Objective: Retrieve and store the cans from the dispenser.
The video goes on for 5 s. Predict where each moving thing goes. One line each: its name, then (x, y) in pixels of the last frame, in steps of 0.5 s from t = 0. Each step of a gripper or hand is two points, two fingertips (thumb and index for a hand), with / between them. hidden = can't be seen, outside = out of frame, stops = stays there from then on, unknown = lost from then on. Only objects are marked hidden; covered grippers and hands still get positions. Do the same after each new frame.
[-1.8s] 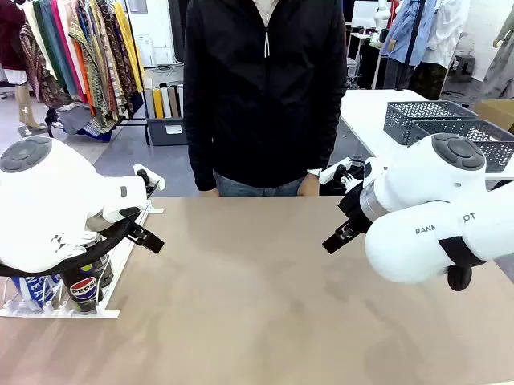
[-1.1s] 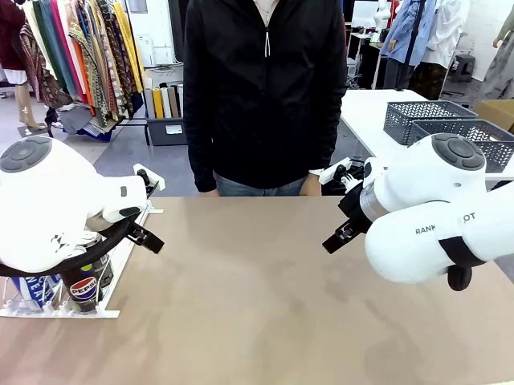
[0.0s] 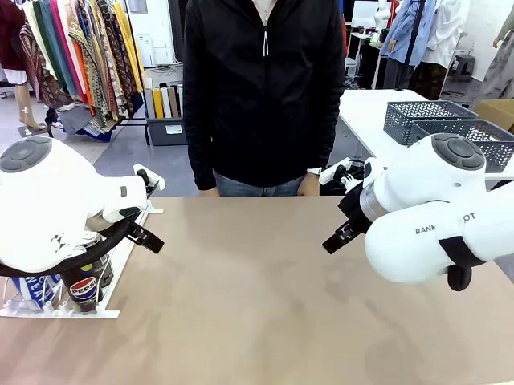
gray plastic basket: (462, 146) hidden hidden (462, 146) (460, 146) (447, 153) (421, 196) (410, 242) (412, 247) stops
hand on the left: (218, 205)/(213, 214) (219, 204)/(214, 213) (234, 206)/(229, 215) (303, 185)/(301, 194) (425, 140)/(430, 149) (422, 142)/(430, 150) (360, 161)/(369, 176) (342, 183)/(339, 201) (307, 177)/(310, 189) (235, 201)/(231, 210) outside
hand on the right: (298, 197)/(303, 209) (300, 197)/(304, 208) (322, 191)/(327, 199) (361, 164)/(365, 170) (409, 114)/(412, 123) (402, 122)/(409, 128) (396, 155)/(410, 154) (406, 191)/(422, 189) (382, 182)/(398, 185) (331, 197)/(338, 207) (315, 201)/(320, 213)
robot's left gripper: (159, 250)/(132, 233) (185, 260)/(155, 258) (68, 167)/(72, 198) outside outside outside (34, 210)/(0, 224) (67, 238)/(21, 237) (74, 243)/(29, 241) (92, 261)/(48, 260) (98, 265)/(55, 266)
robot's right gripper: (355, 231)/(329, 250) (332, 246)/(305, 245) (406, 214)/(408, 179) outside (511, 206)/outside stops

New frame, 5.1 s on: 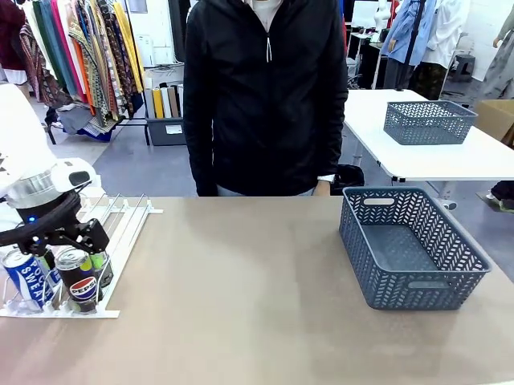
black Pepsi can: (79, 278) (78, 279) (78, 279) (57, 258) (39, 227) (60, 208) (134, 215) (207, 223) (235, 240) (263, 257) (269, 263)
black Pepsi can: (93, 257) (93, 257) (93, 257) (88, 266) (83, 274) (80, 279) stops
hand on the right: (314, 201)/(319, 213) (318, 201)/(323, 213) (324, 201)/(329, 213) (338, 201)/(342, 212) (341, 200)/(345, 211) (338, 199)/(343, 210) stops
robot's left gripper: (98, 265)/(56, 266) (93, 268)/(58, 268) (90, 270)/(61, 269) (82, 256)/(52, 256) (40, 197)/(2, 197) (41, 194)/(4, 195) (59, 191)/(23, 194) (229, 213)/(198, 213) (299, 251)/(271, 245) (284, 254)/(258, 247) (285, 258)/(259, 252)

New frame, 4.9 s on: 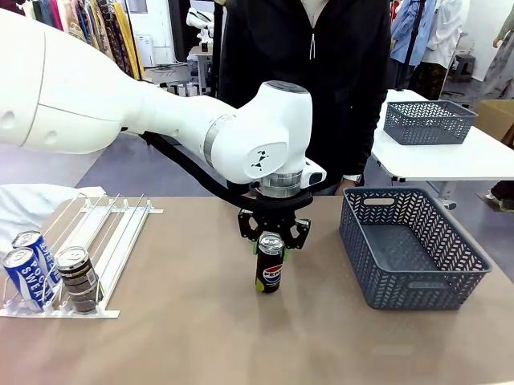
black Pepsi can: (269, 263) (269, 264) (269, 264) (269, 264) (283, 249) (376, 214) (399, 215) stops
hand on the left: outside outside (273, 192)/(267, 201) (285, 231)/(259, 245) (299, 233)/(282, 249) (382, 193)/(391, 208) (398, 195)/(412, 208) (312, 202)/(316, 213) (225, 206)/(219, 216) (217, 207)/(211, 217) outside
hand on the right: (337, 199)/(341, 210) (336, 199)/(341, 210) (335, 198)/(340, 209) (337, 195)/(341, 205) (337, 193)/(341, 203) (338, 191)/(343, 202) (338, 191)/(343, 201) (326, 195)/(331, 206) (314, 199)/(319, 210) stops
robot's left gripper: (285, 258)/(259, 252) (291, 251)/(254, 242) (283, 202)/(238, 192) (141, 120)/(120, 139) outside outside outside outside (12, 190)/outside (46, 219)/outside (37, 213)/outside

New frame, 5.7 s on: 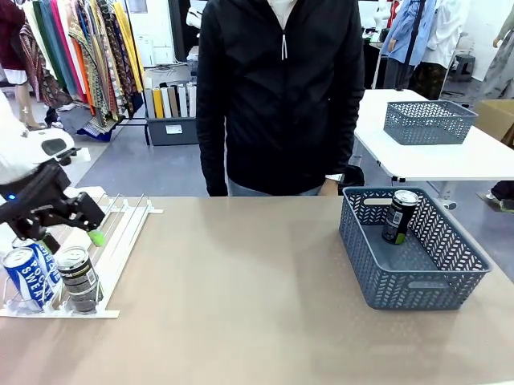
black Pepsi can: (80, 279) (80, 279) (80, 279) (80, 279) (80, 279) (80, 279) (80, 279) (80, 279) (76, 268) (51, 225) (33, 209)
hand on the right: (319, 199)/(324, 210) (327, 199)/(331, 210) (334, 199)/(339, 210) (339, 199)/(344, 210) stops
robot's left gripper: (99, 243)/(59, 249) (101, 246)/(58, 251) (100, 247)/(57, 253) (97, 240)/(53, 246) (100, 248)/(57, 254) (103, 261)/(60, 266) (101, 265)/(58, 269) (94, 270)/(65, 272) (93, 267)/(64, 268) (59, 204)/(23, 206) (42, 196)/(3, 199)

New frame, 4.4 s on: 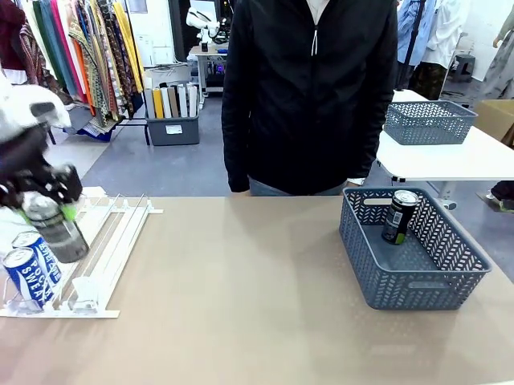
black Pepsi can: (57, 229) (28, 209) (54, 212) (171, 230) (245, 248) (248, 257) (250, 261) (250, 261) (250, 261) (265, 256) (342, 227)
hand on the left: (251, 205)/(245, 215) (251, 205)/(245, 215) (249, 204)/(244, 214) outside outside outside outside (271, 190)/(265, 199) (281, 193)/(273, 201) (281, 241)/(258, 253) (352, 209)/(350, 217)
robot's left gripper: (70, 217)/(36, 219) (39, 194)/outside (50, 200)/(12, 203) (202, 210)/(171, 209) (265, 249)/(238, 243) (264, 256)/(239, 250) (264, 258)/(239, 251) (271, 237)/(233, 228) (219, 165)/(174, 168) outside outside

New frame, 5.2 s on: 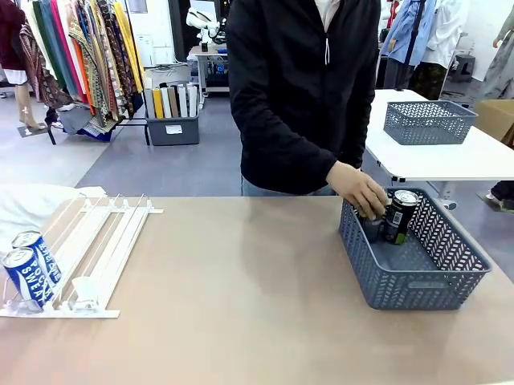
black Pepsi can: (399, 217) (400, 217) (400, 217) (400, 217) (400, 217) (400, 217) (405, 205) (419, 174) (433, 146) (438, 145) (447, 144)
black Pepsi can: (373, 216) (377, 217) (377, 217) (377, 217) (377, 217) (377, 217) (383, 205) (406, 172) (430, 141) (432, 140) (440, 140)
gray plastic basket: (412, 248) (412, 248) (412, 248) (412, 248) (412, 248) (412, 248) (419, 234) (441, 192) (461, 150) (461, 147) (464, 147)
hand on the left: (381, 196)/(387, 203) (352, 176)/(354, 186) (300, 180)/(297, 190) (253, 196)/(250, 207) (280, 198)/(277, 211) (324, 195)/(322, 213) (362, 187)/(361, 205) (399, 164)/(403, 177) (444, 140)/(453, 148) (398, 160)/(402, 167) (316, 192)/(310, 201)
hand on the right: (338, 192)/(343, 202) (335, 196)/(339, 207) (328, 199)/(333, 211) (321, 201)/(326, 212) (350, 198)/(360, 206) (388, 195)/(403, 199) (410, 181)/(431, 183) (410, 150)/(430, 152) (411, 122)/(424, 121) (387, 149)/(397, 148) (353, 193)/(358, 194)
robot's left gripper: outside outside outside outside outside outside (21, 248)/outside (31, 268)/outside (40, 272)/outside (41, 273)/outside (36, 274)/(8, 276)

